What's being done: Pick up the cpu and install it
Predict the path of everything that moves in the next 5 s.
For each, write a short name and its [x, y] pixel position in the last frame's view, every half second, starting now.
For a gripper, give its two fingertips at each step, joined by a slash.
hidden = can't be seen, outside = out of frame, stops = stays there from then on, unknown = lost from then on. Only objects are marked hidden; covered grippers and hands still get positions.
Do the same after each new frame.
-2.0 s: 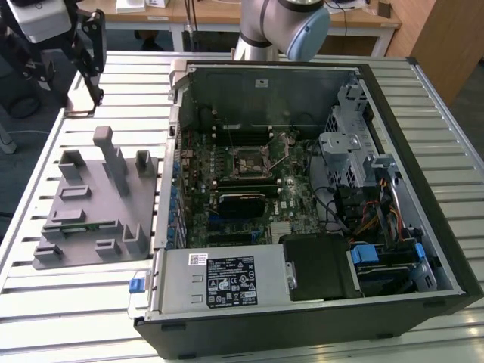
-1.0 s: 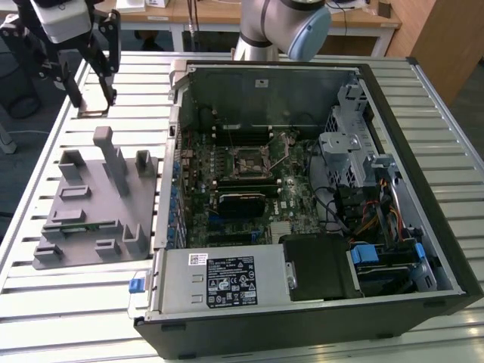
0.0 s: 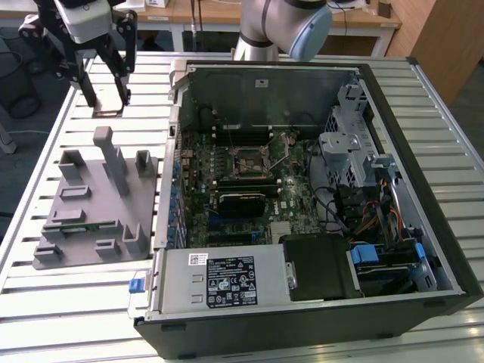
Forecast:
square silver CPU: [108, 104] [115, 104] [120, 104] [126, 104] [131, 104] [137, 104] [143, 102] [151, 100] [159, 99] [167, 97] [175, 96]
gripper: [90, 126]/[58, 129] [98, 126]/[66, 129] [104, 126]/[72, 128] [110, 126]/[78, 128] [116, 126]/[84, 128] [123, 125]/[91, 128] [130, 125]/[99, 128] [138, 124]/[107, 126] [147, 122]/[116, 125] [157, 121]/[126, 124] [166, 120]/[135, 123]

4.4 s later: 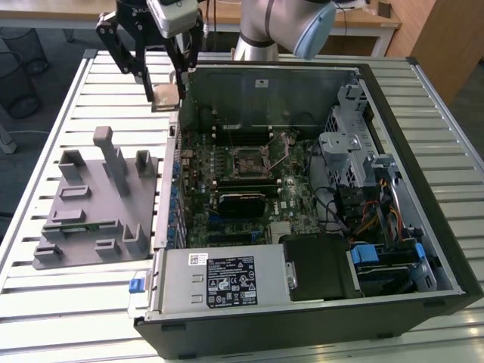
square silver CPU: [166, 98] [173, 96] [181, 94] [189, 93] [197, 91] [202, 90] [206, 90] [209, 89] [213, 88] [217, 88] [221, 88]
gripper: [155, 121]/[124, 124] [164, 120]/[133, 123] [173, 120]/[143, 122] [182, 119]/[152, 121] [190, 117]/[161, 120] [197, 115]/[168, 118] [202, 115]/[173, 117] [207, 114]/[178, 116] [210, 114]/[181, 116] [214, 113]/[185, 116] [218, 113]/[189, 115]

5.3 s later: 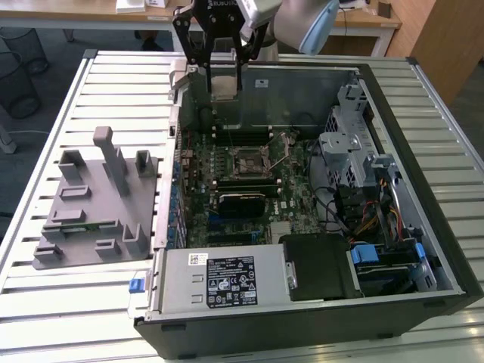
square silver CPU: [224, 88] [229, 87] [234, 86] [239, 83] [244, 80] [248, 77] [253, 76] [256, 77] stops
gripper: [222, 113]/[193, 115] [227, 113]/[198, 115] [233, 112]/[205, 114] [239, 108]/[211, 110] [244, 106]/[216, 108] [249, 105]/[222, 107] [253, 104]/[226, 106] [259, 104]/[232, 106] [262, 105]/[235, 107] stops

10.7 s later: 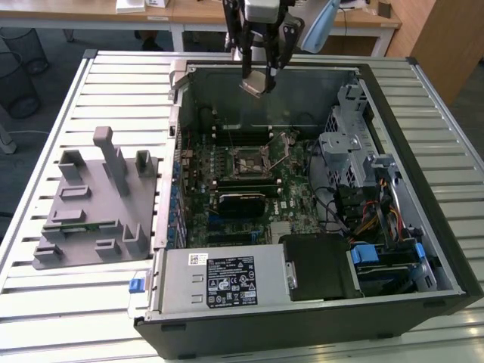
gripper: [260, 114]/[238, 106] [260, 115]/[238, 106] [259, 116]/[238, 106] [258, 116]/[239, 106] [257, 117]/[239, 106] [256, 118]/[239, 106] [255, 118]/[240, 106] [254, 119]/[240, 106] stops

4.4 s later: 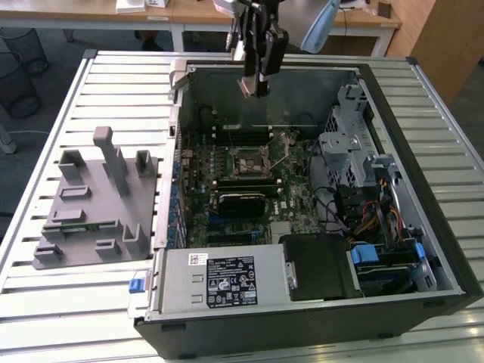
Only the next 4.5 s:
square silver CPU: [253, 85] [253, 85] [253, 85] [253, 85] [253, 86] [254, 88] [255, 90] [256, 91] [255, 94] [255, 99]
gripper: [252, 119]/[240, 106] [251, 120]/[241, 106] [250, 120]/[241, 106] [249, 120]/[242, 106] [248, 120]/[242, 107] [248, 122]/[242, 108] [249, 124]/[244, 110] [250, 125]/[245, 111] [250, 126]/[245, 112] [249, 129]/[244, 115]

